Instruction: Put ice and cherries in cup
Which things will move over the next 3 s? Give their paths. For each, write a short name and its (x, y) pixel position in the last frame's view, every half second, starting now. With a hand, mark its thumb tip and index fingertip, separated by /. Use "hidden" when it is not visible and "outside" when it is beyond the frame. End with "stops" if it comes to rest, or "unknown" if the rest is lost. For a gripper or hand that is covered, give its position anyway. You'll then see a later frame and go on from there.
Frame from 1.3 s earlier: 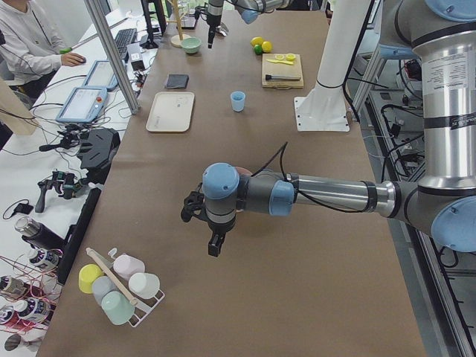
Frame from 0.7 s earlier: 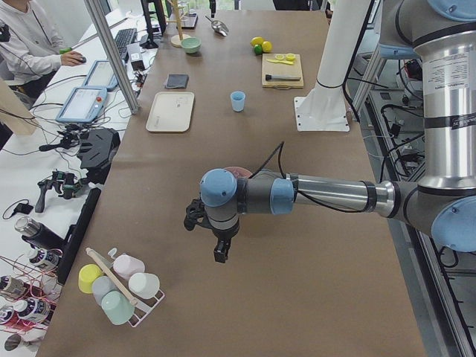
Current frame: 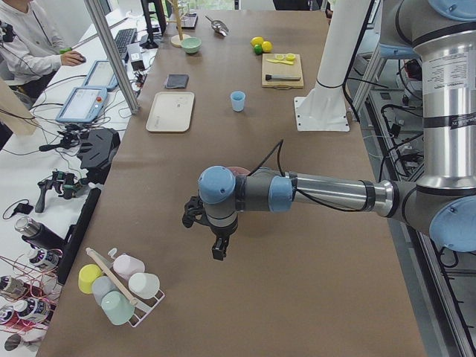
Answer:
seated person's hand: (77, 63)/(84, 60) (77, 64)/(84, 61) (77, 64)/(84, 61) (77, 64)/(84, 61) (80, 63)/(87, 60) (90, 60)/(96, 57) (99, 57)/(105, 55)

